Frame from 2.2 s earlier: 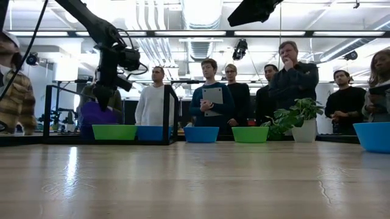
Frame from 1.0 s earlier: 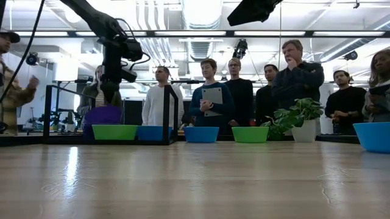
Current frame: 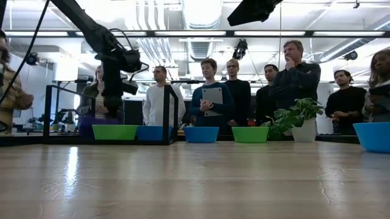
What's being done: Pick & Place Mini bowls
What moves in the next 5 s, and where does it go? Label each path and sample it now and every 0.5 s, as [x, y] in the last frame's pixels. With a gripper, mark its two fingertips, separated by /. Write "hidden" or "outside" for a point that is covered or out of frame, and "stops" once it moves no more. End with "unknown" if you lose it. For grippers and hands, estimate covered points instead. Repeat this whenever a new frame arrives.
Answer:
green mini bowl: [250, 134] [250, 134] [250, 134] [250, 134] [250, 134] [250, 134] [250, 134] [250, 134] [250, 133] [239, 117] [212, 101]
left gripper: [112, 117]/[117, 116] [123, 91]/[127, 89] [135, 64]/[137, 62] [139, 50]/[140, 48] [140, 40]/[142, 38] [142, 30]/[144, 27] stops
right gripper: [231, 26]/[228, 20] [233, 30]/[230, 24] [236, 33]/[233, 28] [240, 56]/[235, 52] [244, 84]/[237, 81] [248, 112]/[239, 109] [245, 124]/[236, 120] [239, 131]/[238, 127] [242, 129]/[241, 126] [234, 110]/[233, 107] [218, 94]/[216, 90]

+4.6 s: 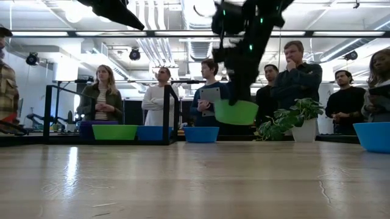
green mini bowl: [236, 113] [206, 99] [201, 93] [196, 88] [194, 86] [193, 84] [191, 81] [188, 80] [174, 79] [145, 77] [121, 82]
left gripper: [143, 30]/[144, 27] [143, 30]/[144, 27] [154, 47]/[158, 44] [165, 63]/[171, 60] [168, 73]/[177, 69] [166, 76]/[178, 70] [166, 77]/[177, 71] [168, 78]/[174, 74] [158, 76]/[162, 74] [131, 71]/[135, 70] [110, 76]/[114, 75]
right gripper: [232, 106]/[231, 103] [214, 91]/[213, 87] [210, 88]/[208, 85] [205, 86]/[203, 82] [203, 84]/[200, 81] [202, 82]/[200, 79] [202, 80]/[199, 76] [200, 79]/[196, 73] [200, 70]/[196, 63] [204, 49]/[199, 42] [207, 33]/[201, 27]

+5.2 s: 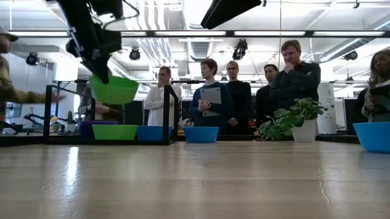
green mini bowl: [114, 89] [117, 105] [119, 113] [120, 122] [121, 130] stops
left gripper: [105, 84]/[108, 82] [111, 99]/[114, 97] [113, 107]/[116, 105] [113, 110]/[118, 108] [117, 96]/[124, 94] [128, 70]/[131, 68] [134, 55]/[136, 53] [135, 49]/[138, 47] stops
right gripper: [208, 29]/[201, 25] [208, 29]/[201, 24] [208, 30]/[202, 25] [209, 30]/[202, 26] [211, 28]/[206, 25] [214, 35]/[210, 32] [214, 55]/[211, 52] [215, 75]/[213, 72] [213, 100]/[211, 96] [211, 122]/[209, 117] [207, 136]/[207, 130]

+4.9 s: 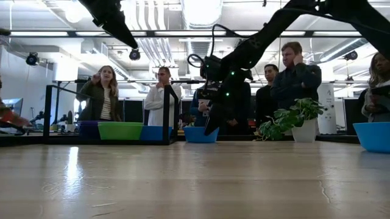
blue mini bowl: [201, 134] [208, 134] [205, 97] [198, 66] [196, 57] [195, 54] [195, 55] [194, 54] [192, 55] [185, 55] [173, 51]
left gripper: [135, 49]/[138, 47] [135, 49]/[138, 47] [138, 47]/[140, 44] [156, 39]/[161, 36] [167, 39]/[173, 37] [172, 40]/[180, 38] [177, 43]/[184, 43] [179, 46]/[183, 44] [180, 47]/[182, 45] [175, 46]/[177, 44] [162, 42]/[164, 39]
right gripper: [206, 136]/[206, 129] [209, 136]/[209, 132] [207, 101]/[206, 97] [202, 77]/[201, 72] [201, 69]/[200, 65] [201, 68]/[200, 64] [201, 67]/[200, 63] [200, 66]/[199, 62] [199, 66]/[197, 60] [202, 54]/[198, 45] [208, 23]/[205, 15]

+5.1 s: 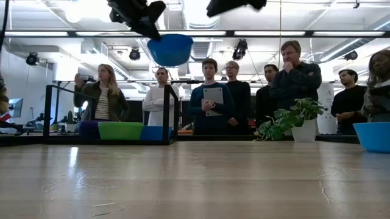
blue mini bowl: [170, 50] [145, 64] [141, 89] [146, 100] [152, 111] [155, 119] [155, 122] [155, 127] [156, 130] stops
left gripper: [159, 41]/[161, 38] [137, 55]/[140, 52] [138, 80]/[141, 78] [144, 91]/[146, 90] [150, 103]/[152, 101] [152, 110]/[155, 108] [151, 108]/[154, 106] [150, 112]/[153, 110] [147, 104]/[150, 102] [143, 75]/[146, 72] [139, 45]/[142, 42]
right gripper: [210, 17]/[207, 9] outside outside outside outside outside outside outside outside outside [297, 35]/[295, 33]

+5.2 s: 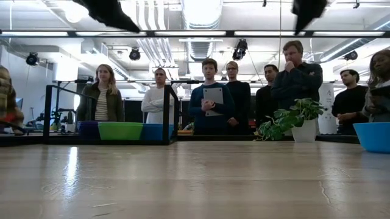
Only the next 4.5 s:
blue mini bowl: [378, 137] [378, 137] [378, 137] [378, 137] [376, 136] [367, 132] [315, 115] [252, 96] [214, 104] [203, 127]
left gripper: [138, 33]/[140, 30] [140, 18]/[142, 14] [142, 14]/[144, 10] stops
right gripper: [297, 35]/[295, 33] [343, 62]/[338, 60] [375, 106]/[362, 103] [378, 124]/[368, 117] [380, 137]/[373, 128] [373, 135]/[370, 130] [321, 119]/[319, 115] [257, 100]/[255, 95] [221, 110]/[219, 105] [213, 134]/[211, 130]

